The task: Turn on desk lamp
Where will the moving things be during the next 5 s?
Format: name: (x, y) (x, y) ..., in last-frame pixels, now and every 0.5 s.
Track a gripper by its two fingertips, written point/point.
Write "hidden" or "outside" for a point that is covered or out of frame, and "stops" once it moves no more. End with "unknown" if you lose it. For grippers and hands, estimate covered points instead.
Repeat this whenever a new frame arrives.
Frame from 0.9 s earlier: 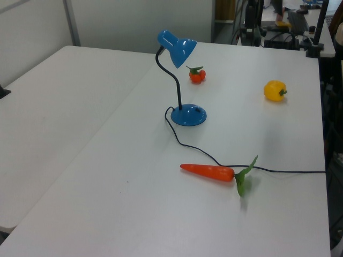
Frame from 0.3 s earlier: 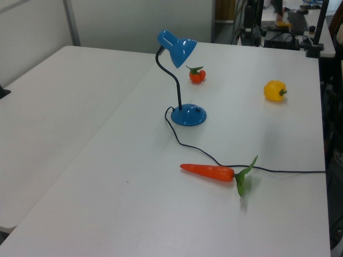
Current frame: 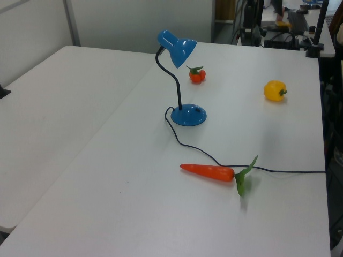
gripper: (252, 28)/(248, 38) (251, 33)/(248, 40) (250, 39)/(249, 39) (248, 54)/(248, 54) (241, 81)/(241, 81) (228, 96)/(228, 96) (211, 103)/(211, 103) (200, 103)/(200, 104) (197, 106)/(197, 106) (197, 108)/(197, 108) (195, 108)/(195, 108)

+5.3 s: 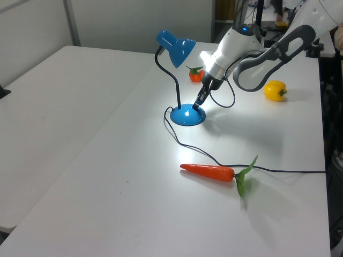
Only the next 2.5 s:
gripper: (195, 108)/(195, 108) (198, 108)/(198, 108) (220, 98)/(220, 98) (237, 71)/(237, 72) (242, 52)/(242, 53) (250, 49)/(249, 50)

